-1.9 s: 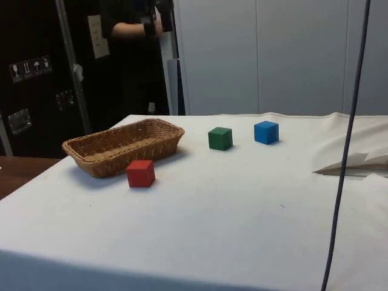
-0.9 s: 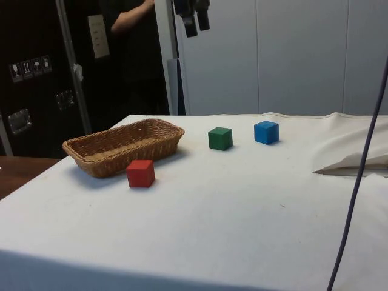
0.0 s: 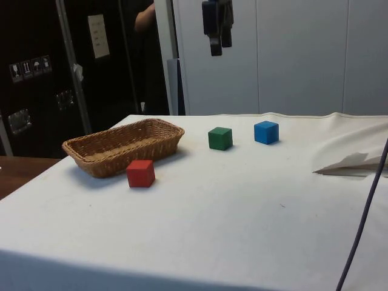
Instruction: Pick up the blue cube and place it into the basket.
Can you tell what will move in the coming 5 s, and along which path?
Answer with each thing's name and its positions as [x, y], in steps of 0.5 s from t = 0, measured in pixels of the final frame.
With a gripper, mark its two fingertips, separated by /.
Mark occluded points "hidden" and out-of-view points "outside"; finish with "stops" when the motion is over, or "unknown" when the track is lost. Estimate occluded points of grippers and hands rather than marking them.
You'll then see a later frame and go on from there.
robot gripper: [216, 54]/[227, 46] [228, 62]/[237, 55] [236, 74]/[245, 66] [236, 82]/[247, 74] [238, 85]/[249, 77] [241, 91]/[253, 83] [243, 97]/[257, 88] [247, 102]/[262, 93] [251, 107]/[267, 97] [256, 112]/[273, 102] [258, 119]/[277, 108]

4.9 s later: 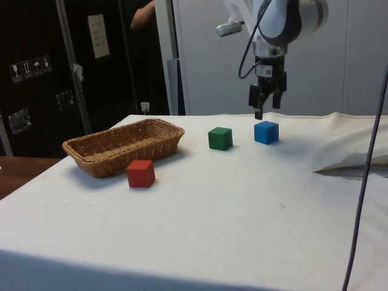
blue cube: [266, 132] [266, 132] [266, 132] [266, 132] [267, 132] [269, 131] [264, 125] [253, 114] [238, 102] [222, 95] [205, 93]
robot gripper: [258, 118]/[276, 107] [259, 124]/[279, 113] [258, 128]/[278, 117] [256, 133]/[278, 122] [258, 134]/[277, 123] [260, 134]/[276, 123] [256, 128]/[271, 118] [245, 117]/[260, 107] [230, 105]/[246, 95] [214, 97]/[231, 87] [197, 96]/[213, 86]

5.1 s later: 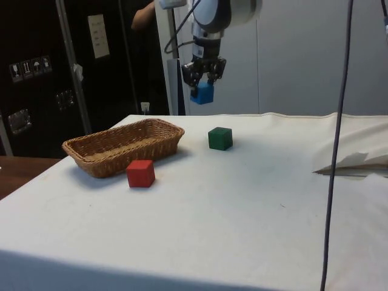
blue cube: [202, 93] [187, 85] [172, 88] [157, 90] [142, 92] [133, 103] [129, 117] [127, 133] [127, 142] stops
robot gripper: [194, 96]/[210, 85] [179, 89]/[196, 78] [164, 91]/[181, 80] [149, 93]/[166, 82] [133, 95]/[150, 85] [124, 107]/[141, 96] [118, 121]/[136, 110] [118, 137]/[136, 126] [118, 147]/[136, 135] [112, 146]/[141, 136] [109, 139]/[139, 130]

